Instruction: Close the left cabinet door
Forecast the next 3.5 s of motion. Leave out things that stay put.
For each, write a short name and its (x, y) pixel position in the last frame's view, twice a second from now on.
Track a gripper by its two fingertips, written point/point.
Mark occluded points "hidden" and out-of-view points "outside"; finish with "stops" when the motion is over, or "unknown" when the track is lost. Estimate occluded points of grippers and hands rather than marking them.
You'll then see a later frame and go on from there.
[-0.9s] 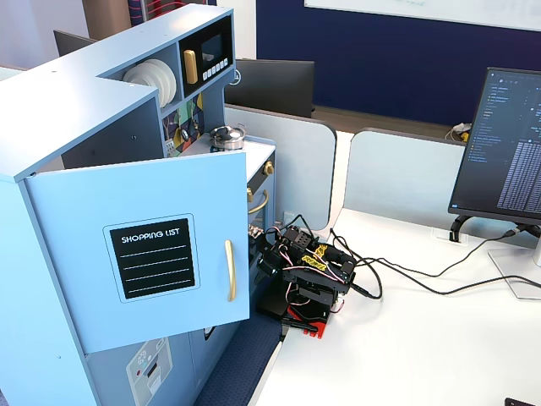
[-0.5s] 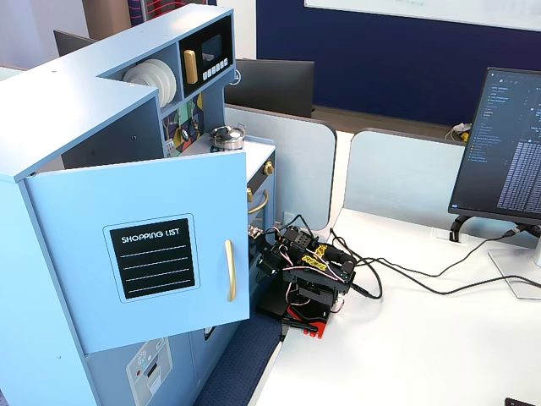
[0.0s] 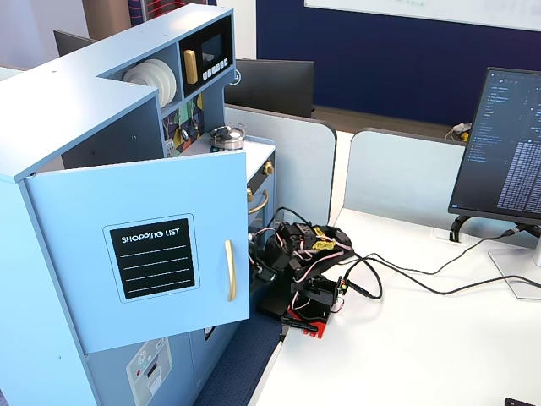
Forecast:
blue cabinet door with shopping list: (148, 249) (148, 249) (148, 248) (136, 239) (117, 226) (110, 220) stops
black robot gripper: (240, 288)/(245, 293) (270, 328)/(280, 334) (254, 345)/(265, 353) (218, 323)/(227, 332) (177, 278)/(182, 288) (198, 269)/(202, 276) (240, 275)/(244, 278) (247, 271)/(249, 273)

